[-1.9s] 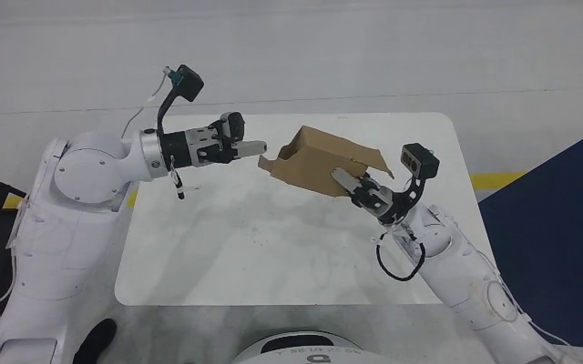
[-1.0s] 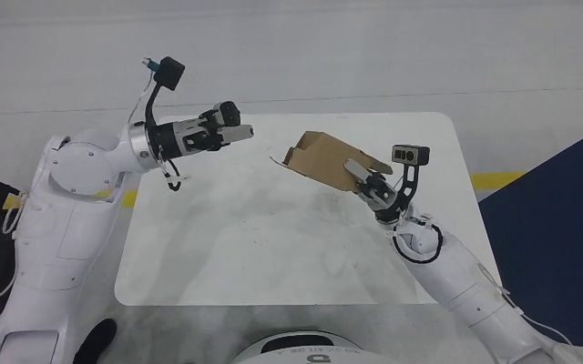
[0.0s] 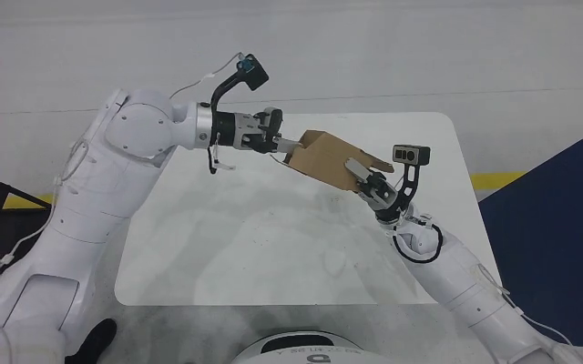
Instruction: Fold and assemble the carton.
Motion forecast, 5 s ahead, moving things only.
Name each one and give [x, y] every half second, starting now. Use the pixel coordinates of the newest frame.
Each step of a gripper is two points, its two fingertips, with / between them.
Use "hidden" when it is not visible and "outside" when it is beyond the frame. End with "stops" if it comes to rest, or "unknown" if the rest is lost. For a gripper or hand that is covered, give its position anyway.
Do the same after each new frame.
brown cardboard carton: [332, 161] [334, 162] [334, 165] [333, 164] [330, 163] [330, 164] [337, 163] [342, 161] [346, 161] [351, 160] [353, 161]
robot's left gripper: [280, 121]/[301, 155] [278, 125]/[297, 163] [288, 130]/[310, 168] [284, 117]/[306, 151] [252, 135]/[271, 159] [281, 141]/[301, 168] [286, 143]/[308, 169] [280, 132]/[301, 154] [283, 123]/[298, 154] [298, 124]/[320, 160] [305, 127]/[329, 162]
robot's right gripper: [344, 159]/[344, 159] [344, 159]/[344, 159] [344, 159]/[344, 159] [344, 159]/[344, 159] [340, 158]/[340, 158] [342, 160]/[342, 160] [349, 159]/[349, 159] [363, 152]/[362, 152] [369, 153]/[368, 153] stops

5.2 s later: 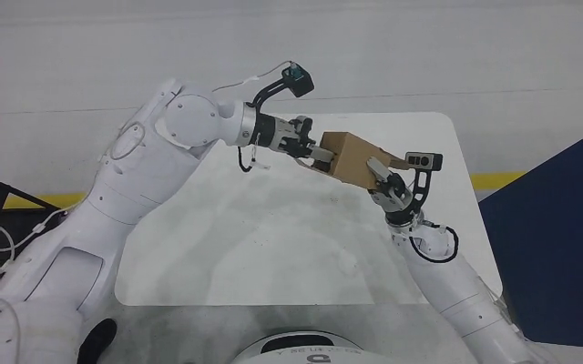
brown cardboard carton: [353, 161] [353, 159] [347, 158] [349, 161] [349, 161] [343, 158] [337, 160] [333, 164] [328, 166] [324, 167] [321, 169]
robot's left gripper: [308, 129]/[332, 163] [270, 109]/[294, 136] [268, 148]/[277, 183] [292, 146]/[288, 175] [288, 144]/[271, 164] [281, 129]/[255, 156] [278, 127]/[240, 155] [277, 124]/[241, 129] [295, 137]/[276, 135] [305, 145]/[296, 145] [305, 148]/[303, 147]
robot's right gripper: [367, 157]/[367, 157] [369, 156]/[368, 156] [365, 153]/[365, 153] [371, 158]/[371, 158] [373, 156]/[372, 157] [359, 149]/[359, 149] [354, 148]/[354, 149] [347, 151]/[347, 152] [344, 152]/[344, 152] [339, 153]/[338, 154] [336, 157]/[335, 157]

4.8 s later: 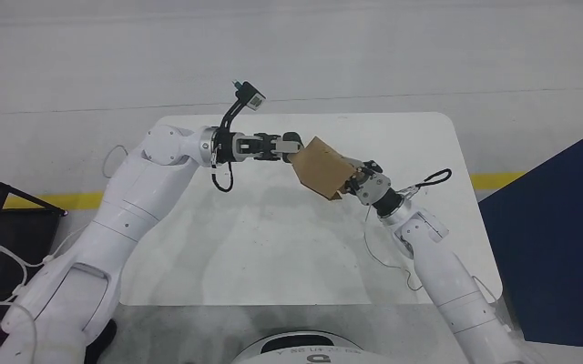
brown cardboard carton: [322, 168] [320, 169] [317, 170] [314, 171] [315, 174] [316, 176] [318, 176] [320, 175] [324, 170] [338, 159] [332, 167]
robot's left gripper: [304, 148]/[301, 147] [310, 151]/[309, 150] [300, 146]/[302, 147] [272, 139]/[269, 151] [275, 143]/[290, 157] [281, 149]/[297, 161] [289, 152]/[307, 167] [293, 154]/[309, 169] [272, 144]/[281, 159] [243, 134]/[244, 141] [243, 134]/[244, 141]
robot's right gripper: [338, 155]/[337, 155] [332, 160]/[332, 160] [332, 159]/[332, 160] [331, 157]/[331, 157] [331, 157]/[331, 158] [328, 160]/[328, 160] [330, 161]/[330, 161] [332, 161]/[331, 161] [335, 158]/[335, 158] [358, 144]/[358, 145] [327, 156]/[327, 156]

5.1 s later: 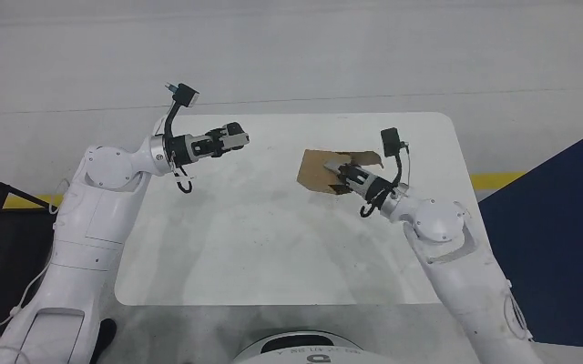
brown cardboard carton: [330, 170] [330, 187] [314, 173] [314, 174] [316, 175] [325, 180] [334, 186] [329, 185] stops
robot's left gripper: [243, 134]/[244, 141] [243, 134]/[244, 141] [243, 134]/[244, 141] [243, 134]/[244, 141] [243, 134]/[244, 141] [243, 134]/[244, 141] [243, 134]/[244, 141] [243, 134]/[245, 141] [244, 176]/[279, 191] [280, 172]/[314, 182] [296, 178]/[327, 186]
robot's right gripper: [325, 162]/[325, 162] [319, 184]/[321, 184] [313, 175]/[339, 176] [335, 153]/[351, 166] [324, 170]/[339, 178] [328, 175]/[329, 175] [352, 189]/[352, 189] [349, 180]/[366, 189] [344, 177]/[355, 186] [338, 183]/[349, 191] [331, 193]/[342, 198]

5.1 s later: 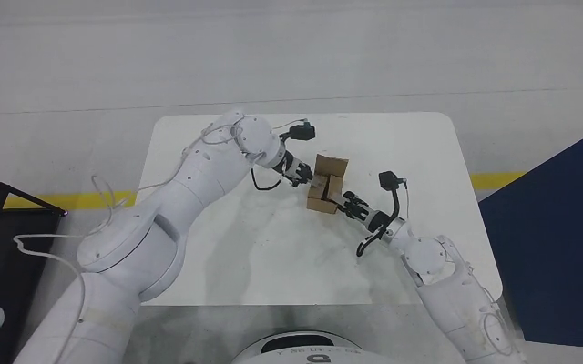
brown cardboard carton: [326, 187] [324, 183] [324, 189] [323, 195] [322, 199] [320, 204] [319, 207] stops
robot's left gripper: [300, 179]/[326, 186] [313, 176]/[319, 178] [300, 180]/[322, 186] [265, 194]/[293, 212] [266, 194]/[299, 216] [267, 191]/[300, 212] [273, 184]/[305, 208] [270, 181]/[303, 203] [263, 181]/[296, 202] [267, 186]/[300, 210] [271, 186]/[304, 209]
robot's right gripper: [330, 193]/[342, 197] [343, 183]/[352, 189] [345, 178]/[354, 187] [356, 149]/[352, 160] [331, 174]/[335, 182] [331, 181]/[339, 189] [333, 190]/[345, 196] [327, 196]/[338, 199] [326, 196]/[335, 198] [325, 198]/[335, 200] [324, 202]/[334, 203]

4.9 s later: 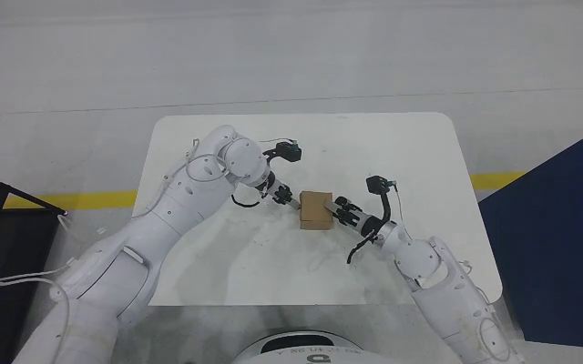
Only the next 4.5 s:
brown cardboard carton: [316, 210] [321, 207] [322, 207] [319, 207] [319, 204] [322, 199] stops
robot's left gripper: [270, 187]/[302, 210] [276, 181]/[309, 203] [276, 177]/[308, 200] [276, 176]/[308, 200] [277, 175]/[308, 198] [275, 172]/[306, 195] [275, 174]/[306, 198] [278, 176]/[309, 198] [268, 177]/[298, 198] [275, 175]/[304, 199]
robot's right gripper: [324, 201]/[334, 203] [329, 195]/[338, 198] [331, 191]/[341, 195] [329, 191]/[338, 195] [329, 189]/[338, 193] [344, 182]/[351, 189] [338, 187]/[345, 194] [334, 190]/[343, 196] stops

